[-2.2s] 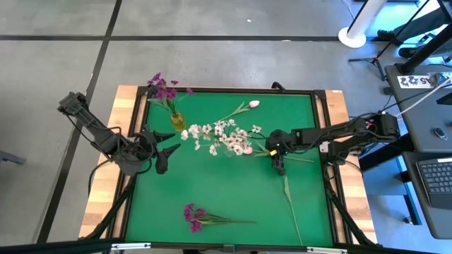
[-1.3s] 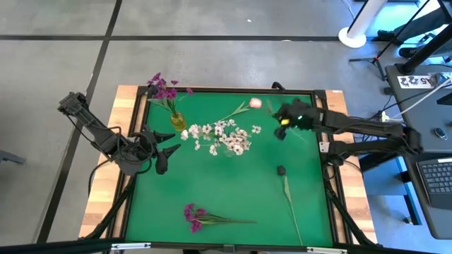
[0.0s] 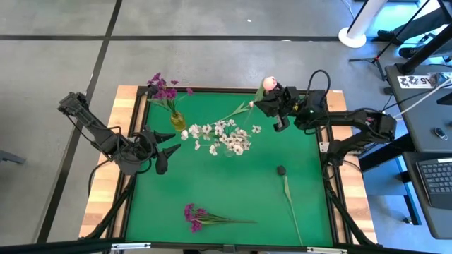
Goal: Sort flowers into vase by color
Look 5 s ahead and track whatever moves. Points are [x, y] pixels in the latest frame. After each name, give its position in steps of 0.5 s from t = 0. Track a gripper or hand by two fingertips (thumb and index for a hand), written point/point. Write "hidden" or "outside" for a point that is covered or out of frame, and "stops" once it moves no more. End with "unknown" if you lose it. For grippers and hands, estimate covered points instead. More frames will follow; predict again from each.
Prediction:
pink tulip: [259, 99] [250, 115] [232, 123] [230, 131] [234, 138] stops
black tulip: [290, 202] [290, 202] [290, 202] [290, 202] [290, 202] [290, 202] [290, 202] [290, 202] [291, 202] [291, 199] [286, 175]
robot's right gripper: [254, 101]/[254, 101] [245, 117]/[245, 117] [231, 123]/[231, 123] [230, 133]/[228, 128] [242, 131]/[238, 119] [263, 131]/[265, 119] [283, 160]/[290, 151] [285, 184]/[294, 175] [282, 193]/[290, 184] [285, 189]/[286, 189] [276, 164]/[277, 164]

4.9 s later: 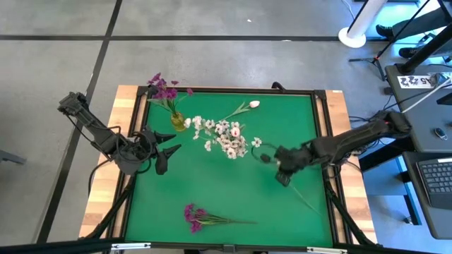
black tulip: [289, 183] [275, 139] [261, 95] [238, 88] [227, 90] [227, 90] [227, 91] [227, 90] [225, 91] [207, 90] [179, 87]
robot's left gripper: [176, 136]/[181, 145] [174, 129]/[179, 138] [180, 107]/[185, 119] [191, 87]/[197, 98] [210, 85]/[215, 97] [221, 91]/[223, 102] [221, 94]/[222, 98] [222, 96]/[222, 96] [221, 95]/[221, 95] [202, 81]/[202, 81] [169, 82]/[169, 82]
robot's right gripper: [278, 173]/[278, 173] [278, 122]/[278, 121] [262, 85]/[262, 85] [228, 85]/[228, 85] [222, 87]/[222, 87] [222, 90]/[222, 90] [222, 90]/[222, 89] [222, 90]/[222, 90] [224, 96]/[223, 90] [238, 102]/[238, 81] [249, 99]/[252, 81]

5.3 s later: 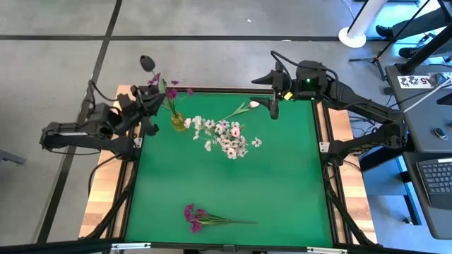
black tulip: [162, 85] [164, 89] [167, 92] [171, 91] [178, 90] [182, 95] [182, 100] [177, 104] [178, 106] stops
robot's left gripper: [166, 94]/[166, 94] [165, 97]/[165, 97] [169, 98]/[169, 98] [172, 93]/[172, 93] [179, 92]/[179, 92] [183, 100]/[183, 100] [183, 103]/[184, 104] [177, 102]/[182, 107] [179, 105]/[185, 112] [176, 109]/[182, 117] [172, 113]/[178, 122]
robot's right gripper: [250, 98]/[252, 83] [259, 96]/[262, 83] [256, 100]/[259, 88] [256, 103]/[259, 91] stops

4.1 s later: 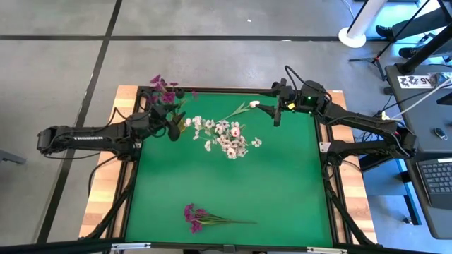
pale pink tulip: [232, 114] [232, 114] [232, 114] [232, 114] [232, 114] [232, 114] [232, 114] [232, 114] [234, 116] [245, 106] [252, 102]
human hand: outside outside outside outside outside [278, 252]/[276, 239] [274, 250]/[270, 234] [273, 249]/[269, 233] [276, 251]/[272, 240] outside outside
robot's left gripper: [179, 106]/[186, 113] [174, 108]/[181, 117] [171, 115]/[177, 123] [173, 133]/[177, 141] [175, 139]/[178, 148] [180, 146]/[182, 153] [179, 145]/[182, 152] [180, 145]/[182, 152] [180, 145]/[182, 152] [180, 145]/[182, 152] [181, 142]/[182, 150]
robot's right gripper: [256, 105]/[258, 93] [256, 105]/[258, 93] [256, 105]/[258, 93] [256, 105]/[258, 94] [256, 113]/[259, 103] [254, 110]/[257, 100] [245, 113]/[246, 103] [247, 115]/[247, 106] [249, 113]/[249, 110] [260, 103]/[260, 103] [274, 97]/[274, 97]

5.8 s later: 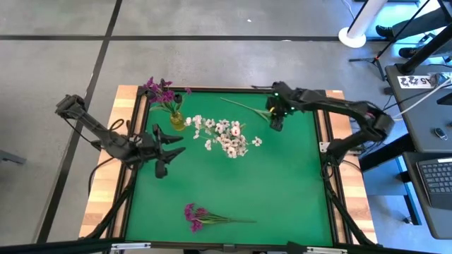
pale pink tulip: [255, 110] [253, 107] [252, 108] [252, 108] [256, 109] [260, 109] [258, 98] [255, 95] [247, 115] [237, 127] [234, 126]
robot's left gripper: [183, 139]/[185, 148] [184, 140]/[186, 149] [185, 140]/[186, 149] [185, 141]/[187, 150] [185, 142]/[187, 151] [185, 142]/[187, 150] [185, 140]/[187, 149] [176, 128]/[178, 137] [177, 123]/[178, 132] [186, 117]/[187, 126] [208, 122]/[207, 129]
robot's right gripper: [270, 118]/[272, 113] [263, 117]/[266, 110] [258, 111]/[261, 103] [261, 116]/[263, 109] [265, 116]/[266, 113] [276, 116]/[276, 115] [271, 106]/[272, 106] [270, 103]/[270, 103] [261, 109]/[261, 109] [253, 116]/[253, 116] [248, 111]/[248, 111]

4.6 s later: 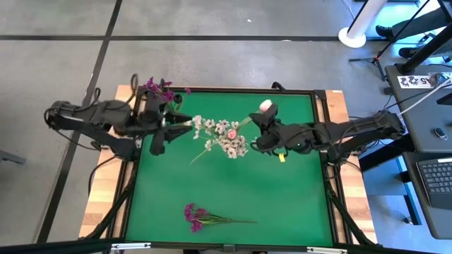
pale pink tulip: [235, 128] [234, 126] [230, 131] [228, 133] [227, 135] [229, 133] [229, 130] [217, 114] [202, 94] [193, 99] [186, 128]
robot's left gripper: [191, 118]/[191, 127] [212, 123]/[211, 129] [227, 125]/[227, 130] [229, 124]/[229, 129] [230, 127]/[229, 131] [230, 129]/[230, 129] [230, 129]/[230, 129] [227, 124]/[227, 124] [212, 104]/[212, 104] [189, 103]/[189, 103] [179, 130]/[179, 130]
robot's right gripper: [251, 115]/[251, 115] [248, 111]/[248, 111] [243, 116]/[243, 115] [238, 117]/[238, 116] [237, 117]/[237, 117] [238, 116]/[238, 116] [237, 117]/[238, 112] [245, 124]/[249, 113] [256, 134]/[262, 120] [272, 134]/[275, 117] [273, 131]/[275, 117]

